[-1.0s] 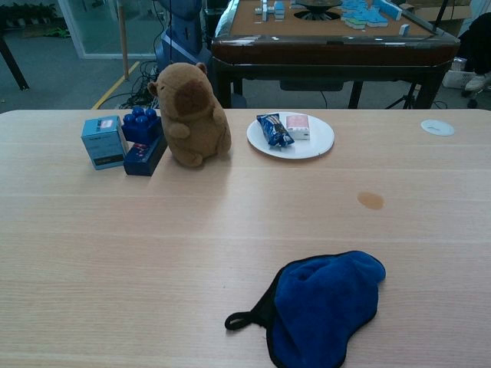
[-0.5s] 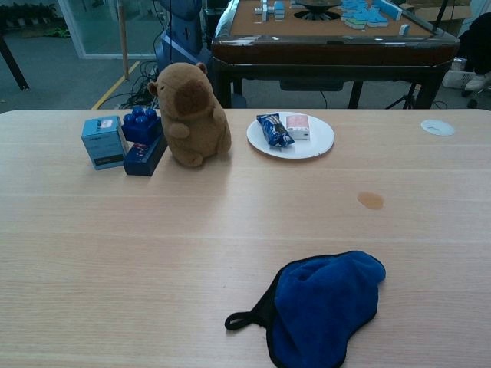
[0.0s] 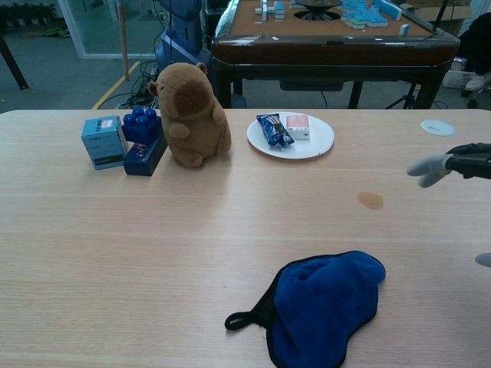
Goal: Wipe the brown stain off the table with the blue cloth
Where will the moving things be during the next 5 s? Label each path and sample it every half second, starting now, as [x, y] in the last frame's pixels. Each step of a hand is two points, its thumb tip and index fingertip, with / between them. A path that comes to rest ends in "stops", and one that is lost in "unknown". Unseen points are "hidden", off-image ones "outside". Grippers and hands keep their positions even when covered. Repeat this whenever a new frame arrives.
blue cloth with black trim: [321, 306] [321, 306] [320, 296] [336, 239] [372, 177] [387, 183] [375, 205] [371, 211] [387, 203] [353, 234] [319, 276]
five-fingered robot hand: [477, 260]/[408, 172] [364, 305]/[295, 227] [321, 291]/[280, 247] [325, 226]/[316, 212] [358, 166]/[350, 154] [370, 177]/[363, 168] [357, 206]/[348, 195] [356, 209]/[348, 199] [371, 200]/[364, 190] [338, 233]/[328, 221] [322, 269]/[296, 243]

